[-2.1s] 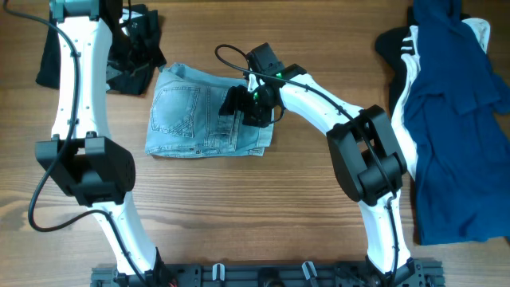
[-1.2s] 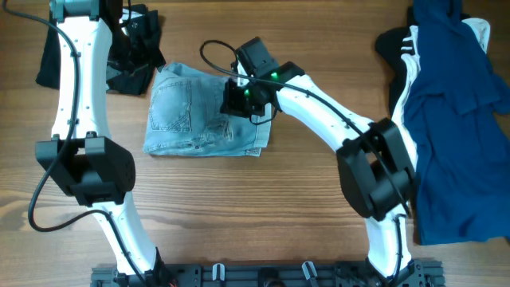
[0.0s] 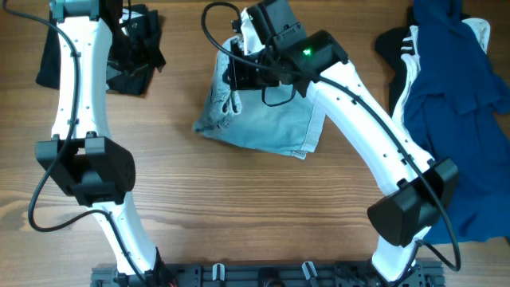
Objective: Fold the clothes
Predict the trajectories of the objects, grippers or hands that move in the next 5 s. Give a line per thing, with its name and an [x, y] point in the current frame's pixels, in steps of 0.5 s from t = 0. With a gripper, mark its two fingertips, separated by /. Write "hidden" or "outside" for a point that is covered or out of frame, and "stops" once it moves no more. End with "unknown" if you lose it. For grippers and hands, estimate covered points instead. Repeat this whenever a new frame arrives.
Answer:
folded light blue denim shorts: [263, 104] [273, 105] [284, 106] [285, 112] [284, 120] [284, 120] [286, 120] [287, 107] [241, 47] [197, 25] [151, 27]
robot's left gripper: [121, 88]/[159, 71] [107, 90]/[145, 72] [107, 90]/[145, 72] [107, 91]/[145, 73] [107, 89]/[145, 72] [182, 88]/[211, 79] [230, 108]/[250, 100] [263, 111]/[263, 111] [190, 32]/[190, 32] [166, 13]/[166, 13] [121, 23]/[121, 23]
robot's right gripper: [224, 79]/[225, 79] [220, 84]/[220, 84] [311, 82]/[312, 82] [308, 113]/[308, 113] [296, 136]/[333, 148] [329, 75]/[363, 92] [337, 73]/[369, 89] [337, 75]/[369, 91] [337, 78]/[369, 95] stops

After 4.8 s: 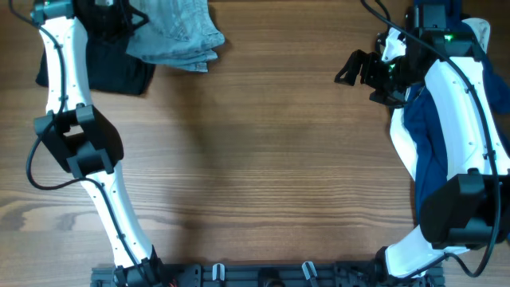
folded light blue denim shorts: [172, 27] [120, 26] [106, 24] [93, 29] [90, 30] stops
folded black garment: [99, 49] [82, 49] [75, 50] [66, 53] stops
robot's left gripper: [145, 20]/[146, 20] [87, 17]/[89, 17] [77, 12]/[78, 12] outside/[22, 28] [44, 31]/[44, 31] [51, 60]/[55, 58] [96, 24]/[101, 23] [112, 53]/[121, 49] [20, 58]/[49, 40] [44, 62]/[55, 55] [27, 4]/[27, 4]
robot's right gripper: [337, 80]/[370, 96] [337, 85]/[370, 102] [338, 89]/[370, 106] stops

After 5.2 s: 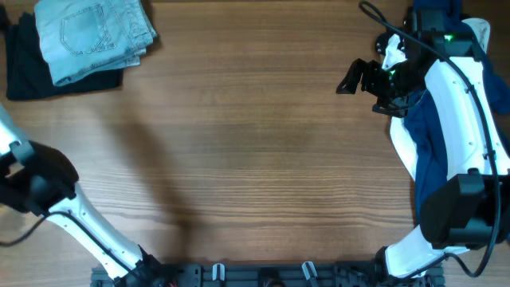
folded light blue denim shorts: [93, 35] [93, 35] [92, 30] [87, 26] [76, 39] [73, 42] [73, 42] [81, 49] [93, 47] [105, 46] [105, 46]
folded black garment: [64, 53] [64, 53] [64, 53] [61, 54] [54, 58] [53, 59] [53, 59] [60, 68] [77, 68] [94, 68] [94, 68]
robot's left gripper: outside/[1, 5] [45, 72]/[64, 62] [58, 60]/[58, 60] [44, 18]/[44, 18] [14, 46]/[17, 45] outside/[17, 49] [69, 48]/[69, 48] [88, 68]/[88, 68] [129, 55]/[129, 55] [112, 42]/[112, 42] [150, 96]/[150, 96]

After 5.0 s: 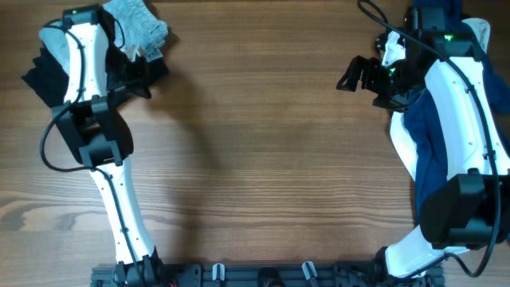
folded light blue denim shorts: [105, 46] [99, 42] [86, 31] [76, 24] stops
folded black garment: [94, 68] [89, 63] [74, 53] [58, 46] stops
robot's left gripper: [150, 96]/[150, 96] [151, 77]/[151, 77] [96, 52]/[96, 51] [100, 66]/[100, 66] [70, 36]/[70, 36] [99, 38]/[99, 38] [97, 82]/[97, 82] [69, 92]/[69, 92] [23, 70]/[26, 67] [27, 76]/[39, 61] [44, 77]/[70, 48]
robot's right gripper: [339, 86]/[373, 102] [339, 86]/[373, 102] [339, 87]/[373, 103] [339, 87]/[373, 102] [339, 86]/[373, 102] [339, 87]/[373, 103] [339, 88]/[373, 103] [339, 88]/[373, 103] [339, 90]/[373, 106] [339, 86]/[373, 101] [342, 66]/[375, 79]

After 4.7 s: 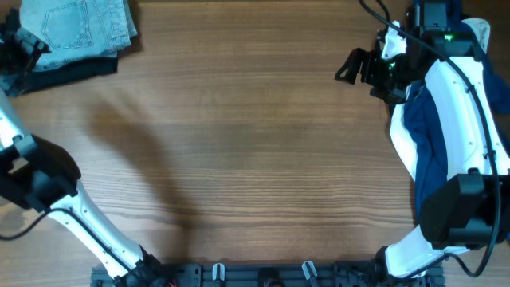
robot's left gripper: [29, 80]/[50, 50] [88, 59]/[122, 39] [155, 131]/[204, 138] [152, 132]/[202, 139] [152, 132]/[202, 139] [152, 133]/[202, 139] [152, 133]/[202, 139] [152, 133]/[202, 139] [153, 135]/[197, 145] [146, 149]/[185, 156] [133, 154]/[172, 153]
robot's right gripper: [337, 76]/[369, 91] [357, 76]/[394, 87] [392, 90]/[439, 102] [375, 91]/[418, 107] [377, 75]/[421, 82] [365, 140]/[402, 141] [372, 143]/[409, 147] stops

